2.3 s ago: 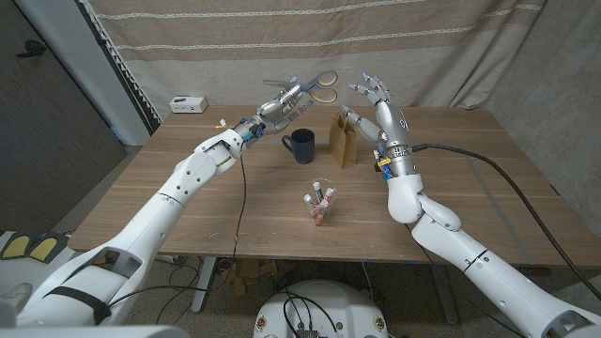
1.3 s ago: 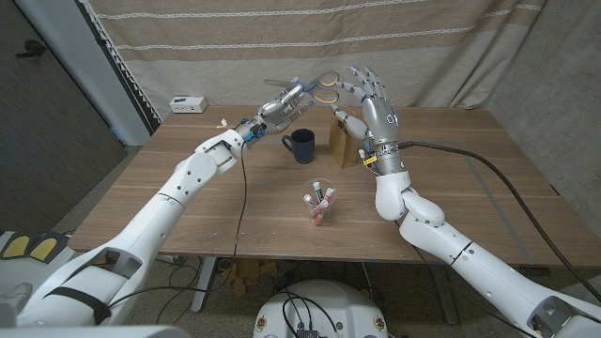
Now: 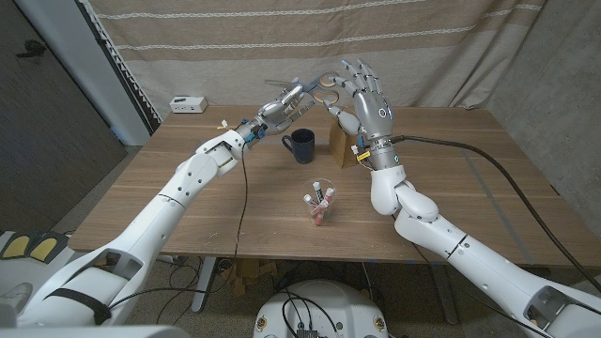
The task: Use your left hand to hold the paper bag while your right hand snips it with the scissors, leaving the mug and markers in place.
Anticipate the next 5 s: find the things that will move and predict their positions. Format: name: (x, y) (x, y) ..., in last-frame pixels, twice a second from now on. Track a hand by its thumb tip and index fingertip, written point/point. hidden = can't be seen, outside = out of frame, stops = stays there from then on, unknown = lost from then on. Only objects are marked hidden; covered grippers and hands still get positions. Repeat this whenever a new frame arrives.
robot's left hand: (302, 84) (302, 84) (303, 85) (304, 86) (306, 87) (307, 89) (308, 92) stops

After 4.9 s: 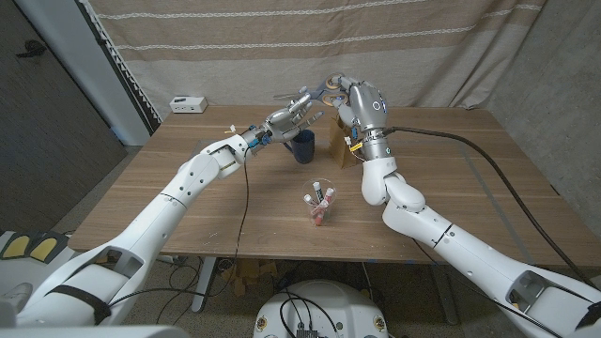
grey and orange scissors: (316, 92) (318, 92) (319, 93) (319, 93) (320, 93) (323, 92) (329, 89) (335, 86) (342, 83) (347, 81) (353, 80)
left robot hand: (304, 88)/(311, 96) (305, 88)/(312, 95) (305, 88)/(313, 95) (306, 88)/(314, 94) (302, 86)/(319, 95) (301, 82)/(324, 96) (302, 81)/(327, 95) (303, 81)/(329, 94) stops
right robot hand: (333, 98)/(333, 80) (333, 99)/(334, 81) (333, 101)/(334, 82) (332, 102)/(334, 83) (332, 102)/(334, 83) (334, 101)/(337, 81) (341, 99)/(345, 79) (347, 97)/(353, 77) (354, 95)/(362, 75) (359, 95)/(367, 77) (363, 95)/(372, 78)

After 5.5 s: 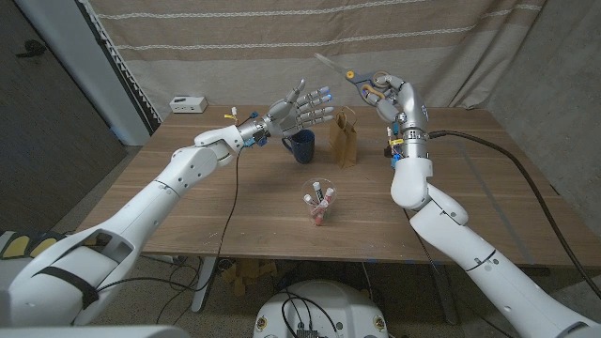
grey and orange scissors: (359, 79) (365, 78) (372, 76) (379, 77) (381, 80) (385, 82) (389, 84) (392, 85) (392, 85) (391, 87) (390, 90)
right robot hand: (368, 95)/(377, 80) (373, 95)/(383, 81) (379, 96)/(388, 84) (383, 97)/(390, 88) (382, 101)/(387, 91) (384, 105)/(379, 99) (387, 107)/(380, 100) (390, 108)/(382, 99) (390, 108)/(382, 98) (389, 109)/(381, 99) (387, 110)/(380, 105)

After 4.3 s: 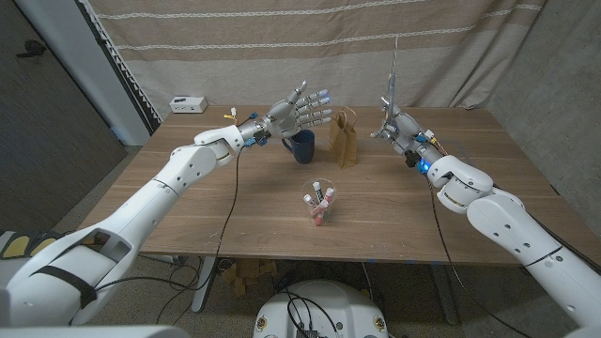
grey and orange scissors: (392, 85) (390, 88) (389, 92) (389, 97) (383, 101) (378, 104) stops
right robot hand: (390, 108)/(382, 98) (387, 110)/(379, 101) (388, 109)/(381, 110) (390, 109)/(383, 119) (386, 110)/(380, 123) (382, 111)/(377, 127) (380, 112)/(376, 128) (380, 111)/(371, 127) stops

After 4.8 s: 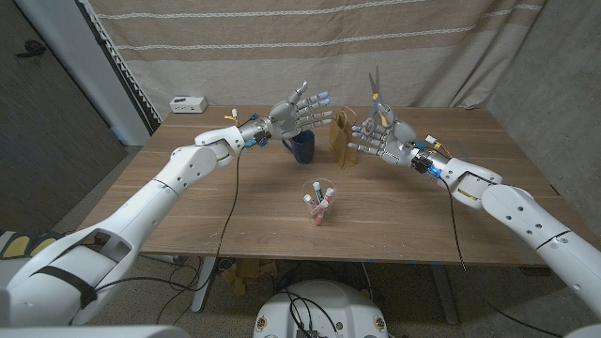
grey and orange scissors: (377, 104) (382, 108) (387, 112) (392, 116) (390, 115) (388, 112) (381, 105) (380, 106) (380, 108) (381, 111) (381, 113)
left robot hand: (306, 82)/(329, 93) (305, 82)/(325, 92) (303, 83)/(321, 92) (301, 84)/(317, 91) (298, 84)/(315, 93) stops
right robot hand: (382, 109)/(366, 126) (384, 110)/(367, 126) (387, 111)/(368, 127) (389, 112)/(369, 128) (384, 114)/(366, 128) (381, 116)/(369, 131) (384, 110)/(377, 134) stops

